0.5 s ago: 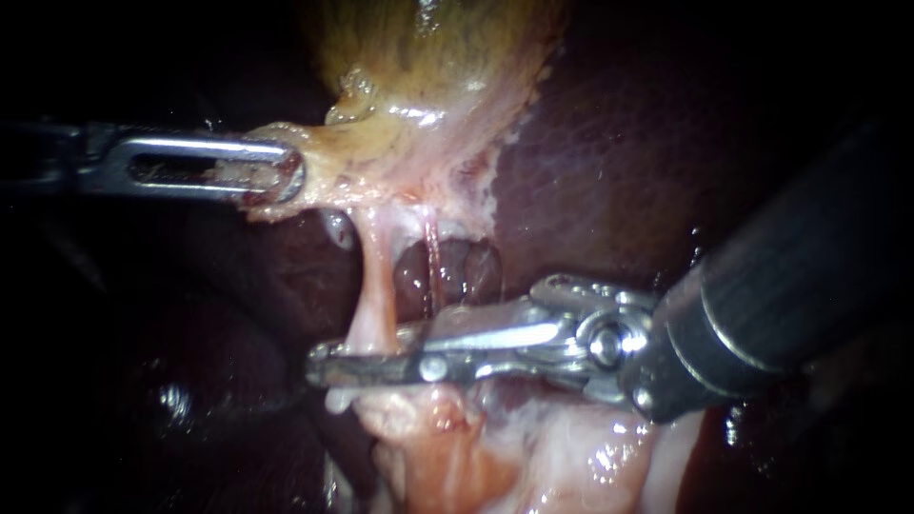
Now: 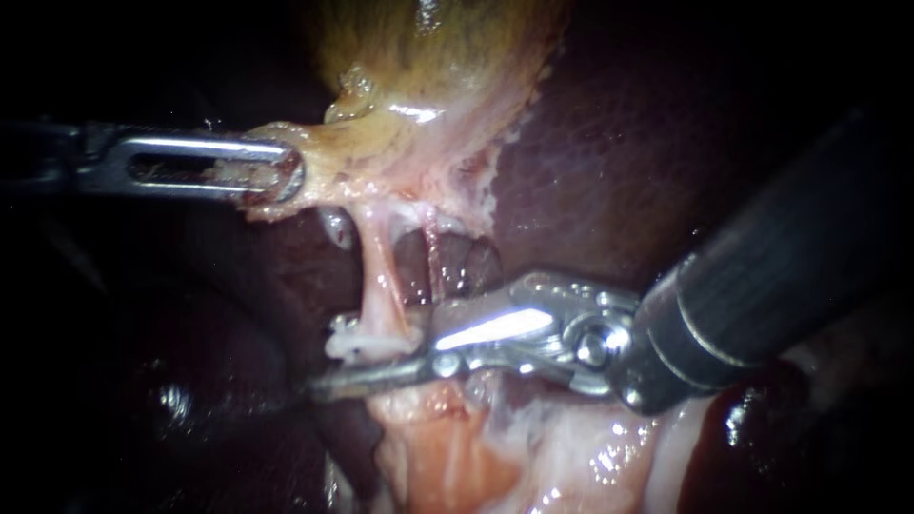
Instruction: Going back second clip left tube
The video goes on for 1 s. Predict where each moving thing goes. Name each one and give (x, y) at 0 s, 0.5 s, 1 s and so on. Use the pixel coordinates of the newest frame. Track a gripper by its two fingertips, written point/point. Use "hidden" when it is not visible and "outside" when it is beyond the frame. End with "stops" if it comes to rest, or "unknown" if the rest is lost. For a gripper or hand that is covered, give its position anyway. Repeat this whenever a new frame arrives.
right gripper: (340, 324)/(306, 390) (381, 283)/(358, 360) (541, 233)/(541, 321)

